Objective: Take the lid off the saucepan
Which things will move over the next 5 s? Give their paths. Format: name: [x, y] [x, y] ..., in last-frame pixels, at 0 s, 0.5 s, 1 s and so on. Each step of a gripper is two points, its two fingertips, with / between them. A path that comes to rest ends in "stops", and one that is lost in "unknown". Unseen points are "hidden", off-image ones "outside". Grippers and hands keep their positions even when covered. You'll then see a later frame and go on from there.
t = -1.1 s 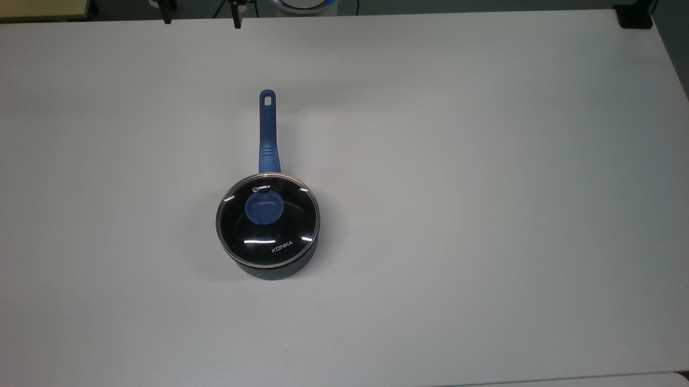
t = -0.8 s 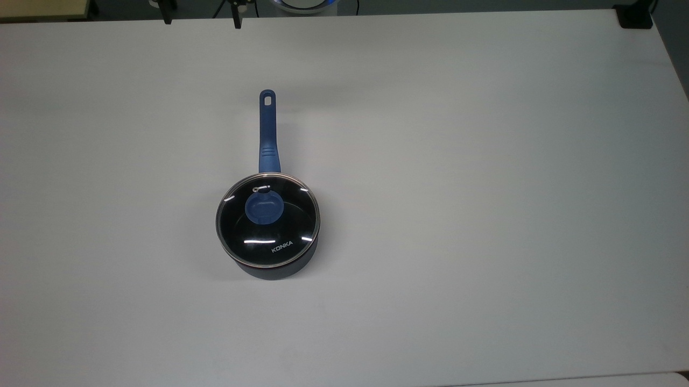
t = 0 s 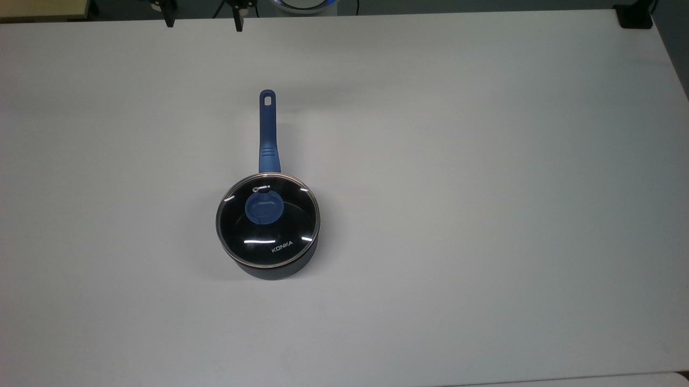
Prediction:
glass lid with blue knob: [268, 219] [268, 219] [268, 219] [268, 219] [268, 219] [267, 220] [258, 210] [214, 166] [182, 125] [201, 127] [209, 129]
black two-finger gripper: [170, 26]/[239, 30] [171, 42]/[239, 46] [190, 133]/[255, 144] [226, 190]/[290, 202] [235, 202]/[295, 212] [236, 204]/[290, 215] [236, 196]/[277, 204] [190, 152]/[232, 159] [157, 113]/[197, 116] [174, 115]/[216, 114] [159, 92]/[212, 93]

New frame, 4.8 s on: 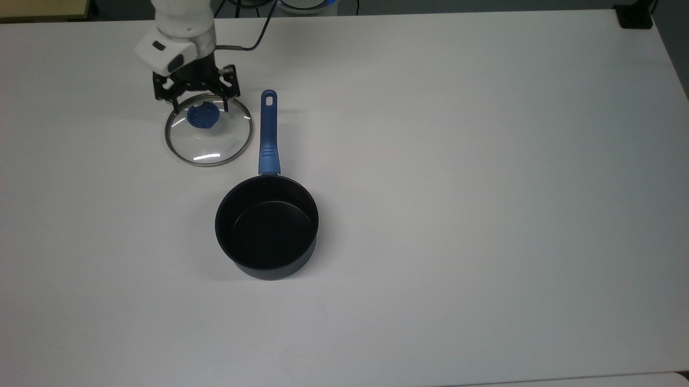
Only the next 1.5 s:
black two-finger gripper: [177, 113]/[226, 111] [133, 62]/[192, 68] [199, 41]/[261, 57] [213, 47]/[278, 56]

